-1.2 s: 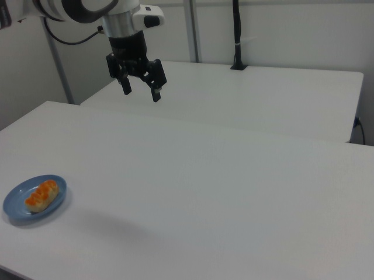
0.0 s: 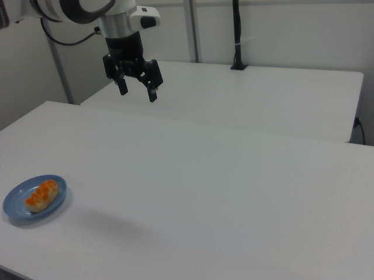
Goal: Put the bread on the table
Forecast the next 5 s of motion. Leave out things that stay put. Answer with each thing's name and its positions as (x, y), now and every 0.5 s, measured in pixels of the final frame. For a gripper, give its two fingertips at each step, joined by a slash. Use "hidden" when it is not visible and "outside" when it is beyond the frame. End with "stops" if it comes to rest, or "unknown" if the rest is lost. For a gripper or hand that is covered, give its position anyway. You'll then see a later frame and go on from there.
orange-topped bread roll: (42, 196) (42, 196) (42, 196) (42, 196) (42, 196) (42, 196) (42, 196) (42, 196) (42, 196) (45, 187) (49, 177)
gripper: (154, 100)/(127, 94) (154, 101)/(127, 95) (153, 101)/(126, 95) (136, 109)/(109, 104) (106, 120)/(78, 116) (77, 140)/(49, 137) (57, 163)/(30, 162) (51, 179)/(24, 179) (52, 188)/(28, 188) (53, 197)/(33, 197) (57, 180)/(46, 180)

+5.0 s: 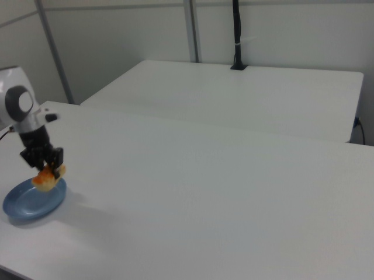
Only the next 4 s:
orange-topped bread roll: (49, 177) (85, 172) (122, 168) (158, 164) (166, 177) (168, 181) stops
gripper: (58, 178)/(48, 178) (112, 154)/(101, 154) (152, 146)/(141, 144) (167, 165)/(157, 163) (174, 181)/(164, 179) (184, 176)/(160, 172) (181, 142)/(157, 138) (157, 100)/(133, 94) (149, 100)/(124, 93)

